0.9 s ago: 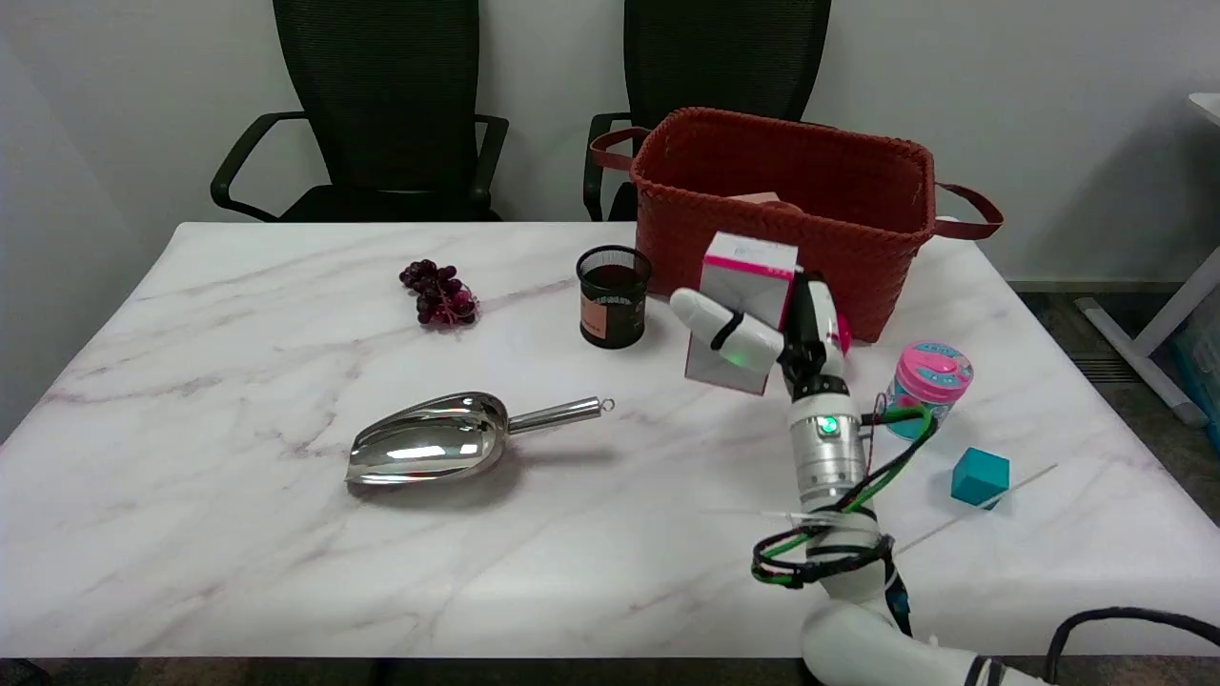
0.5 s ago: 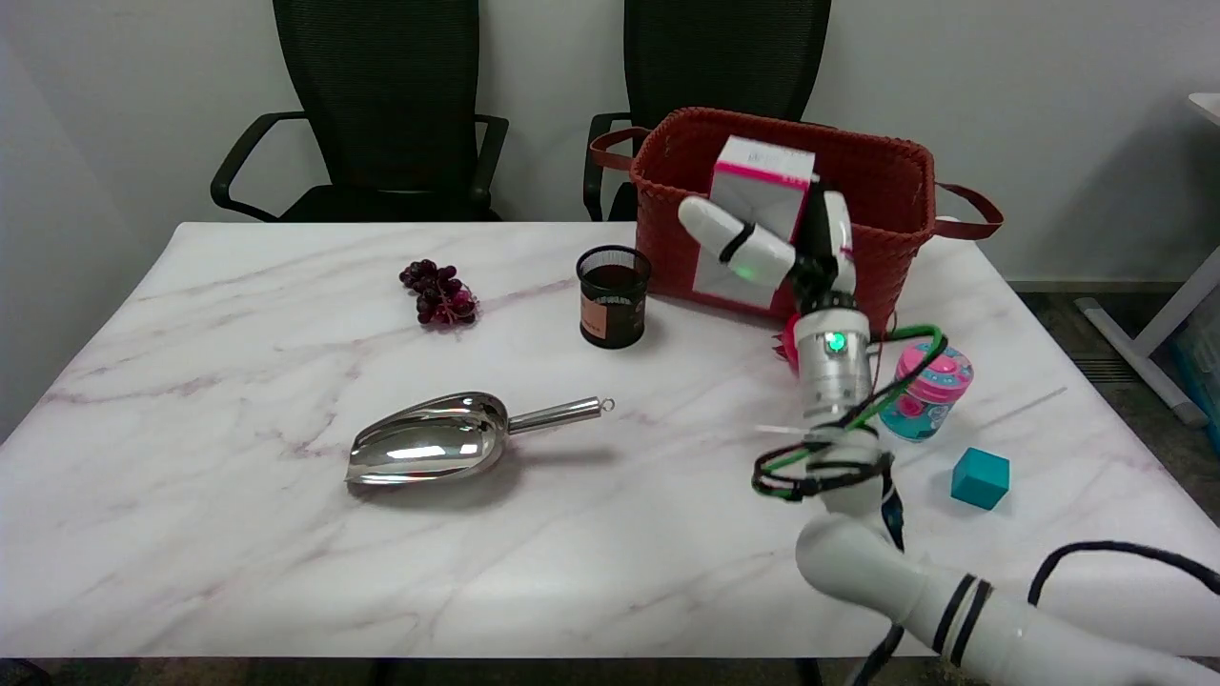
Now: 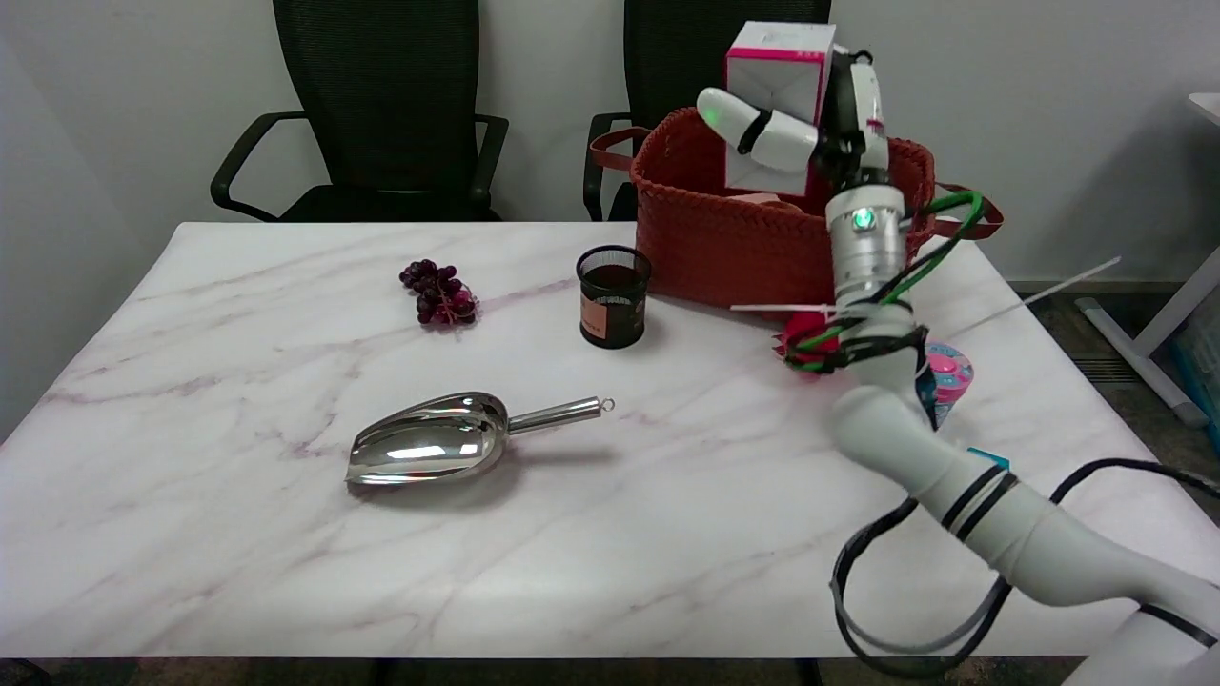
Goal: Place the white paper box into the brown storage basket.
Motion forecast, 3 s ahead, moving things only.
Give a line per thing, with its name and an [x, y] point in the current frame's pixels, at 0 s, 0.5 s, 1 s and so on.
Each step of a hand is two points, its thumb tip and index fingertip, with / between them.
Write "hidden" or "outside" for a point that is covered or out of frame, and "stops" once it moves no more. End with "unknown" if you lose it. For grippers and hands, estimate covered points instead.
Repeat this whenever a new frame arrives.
white paper box with pink stripe: [776, 109] [810, 84] [835, 137] [849, 179] [847, 202] [844, 221] [844, 221]
white five-fingered robot hand: [703, 101]/[814, 72] [742, 107]/[822, 25] [784, 161]/[856, 59] [816, 181]/[884, 65] [832, 147]/[901, 29] [846, 131]/[917, 0] [850, 175]/[923, 0]

